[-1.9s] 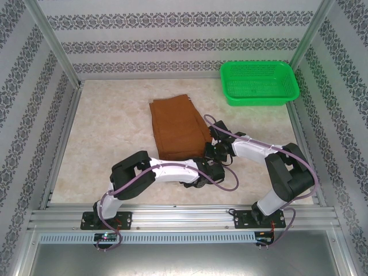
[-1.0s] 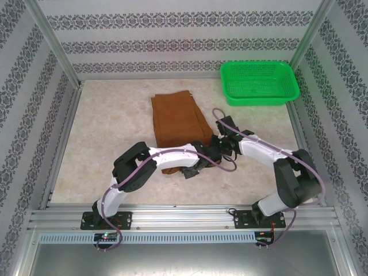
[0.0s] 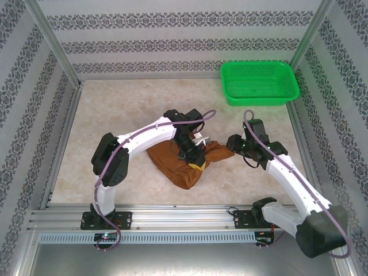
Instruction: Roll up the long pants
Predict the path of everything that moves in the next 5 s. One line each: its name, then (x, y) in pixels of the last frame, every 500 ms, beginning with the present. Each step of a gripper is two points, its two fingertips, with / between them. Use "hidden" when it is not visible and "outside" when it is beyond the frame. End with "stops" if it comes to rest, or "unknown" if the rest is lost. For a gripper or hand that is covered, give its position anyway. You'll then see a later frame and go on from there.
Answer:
brown long pants: (185, 156) (179, 153) (174, 150) (170, 150) (165, 145) (164, 144) (164, 144) (164, 144) (165, 143) (167, 136) (173, 148)
robot's left gripper: (201, 169)/(201, 169) (198, 170)/(198, 170) (184, 161)/(184, 161) (176, 164)/(176, 164) (153, 149)/(156, 151) (159, 160)/(159, 160) (164, 148)/(169, 154) (180, 165)/(182, 175) (173, 155)/(176, 165) (167, 152)/(167, 153) (175, 169)/(176, 170)
robot's right gripper: (229, 143)/(236, 146) (228, 143)/(236, 146) (209, 140)/(210, 140) (192, 142)/(192, 142) (188, 143)/(188, 143) (187, 143)/(188, 143) (188, 143)/(188, 143) (188, 144)/(188, 144) (188, 143)/(188, 144) (188, 140)/(188, 140) (210, 134)/(216, 137)

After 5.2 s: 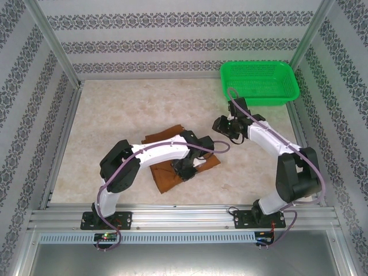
brown long pants: (177, 158) (180, 160) (179, 159) (177, 159) (171, 156) (171, 155) (172, 154) (174, 150) (177, 142) (177, 144) (177, 148)
robot's left gripper: (181, 177)/(182, 178) (197, 170)/(199, 170) (184, 165)/(185, 164) (182, 168)/(183, 167) (175, 161)/(177, 161) (154, 135)/(158, 136) (181, 171)/(184, 179) (172, 162)/(176, 172) (171, 155)/(173, 162) (177, 160)/(177, 161) (178, 157)/(184, 169)
robot's right gripper: (215, 128)/(222, 131) (221, 134)/(228, 138) (203, 145)/(212, 149) (187, 151)/(200, 153) (190, 150)/(192, 151) (193, 156)/(195, 157) (194, 158)/(196, 159) (192, 158)/(194, 158) (192, 152)/(194, 153) (196, 149)/(197, 150) (199, 155)/(200, 156)

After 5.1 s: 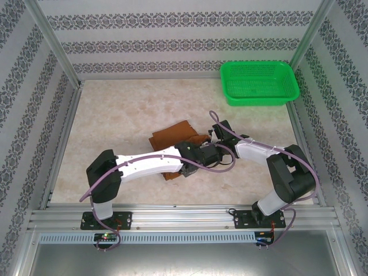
brown long pants: (177, 148) (176, 148) (175, 148) (173, 148) (172, 148) (178, 138) (178, 144) (184, 156) (190, 154) (193, 147) (187, 147)
robot's left gripper: (181, 154)/(186, 164) (170, 156)/(170, 156) (163, 155)/(164, 155) (169, 153)/(172, 157) (172, 161)/(177, 172) (172, 154)/(174, 160) (180, 162)/(180, 163) (191, 172)/(192, 173) (194, 163)/(195, 163) (198, 149)/(199, 149) (183, 155)/(183, 155)
robot's right gripper: (199, 155)/(200, 156) (198, 155)/(199, 156) (195, 153)/(196, 154) (195, 155)/(196, 156) (193, 155)/(195, 156) (196, 149)/(197, 150) (199, 150)/(201, 151) (202, 152)/(211, 155) (214, 137)/(226, 142) (210, 140)/(221, 146) (203, 143)/(215, 149)

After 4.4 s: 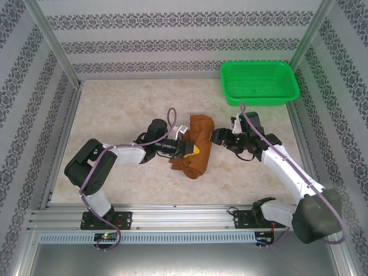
brown long pants: (194, 147) (188, 147) (185, 147) (178, 144) (172, 144) (168, 143) (172, 143) (185, 144) (201, 130) (230, 87) (245, 61)
robot's left gripper: (198, 152)/(198, 152) (186, 154)/(187, 154) (178, 157)/(178, 157) (172, 155)/(172, 154) (170, 154)/(171, 154) (169, 153)/(169, 153) (166, 133)/(167, 131) (158, 107)/(160, 106) (158, 121)/(161, 120) (158, 135)/(165, 130) (161, 133)/(167, 129)
robot's right gripper: (212, 138)/(223, 144) (204, 143)/(215, 149) (192, 143)/(207, 146) (173, 140)/(188, 141) (164, 142)/(178, 140) (163, 143)/(170, 141) (178, 141)/(182, 141) (188, 141)/(193, 141) (198, 129)/(203, 129) (235, 79)/(239, 82) (249, 57)/(251, 61)

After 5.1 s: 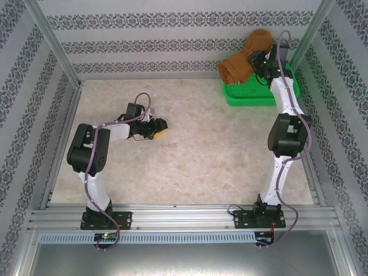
brown long pants: (246, 59) (251, 76) (254, 80) stops
robot's left gripper: (162, 132)/(168, 128) (163, 132)/(169, 127) (161, 131)/(168, 126) (137, 114)/(154, 109) (92, 136)/(114, 129) (99, 137)/(120, 134) (104, 129)/(124, 128) (110, 129)/(129, 130) stops
robot's right gripper: (251, 57)/(253, 61) (259, 76)/(261, 81) (262, 67)/(269, 83) (206, 75)/(227, 77) (199, 118)/(218, 110) (209, 120)/(229, 115) (231, 113)/(251, 111) (243, 114)/(263, 115) (238, 129)/(258, 130) (240, 125)/(259, 126) (240, 125)/(259, 126)

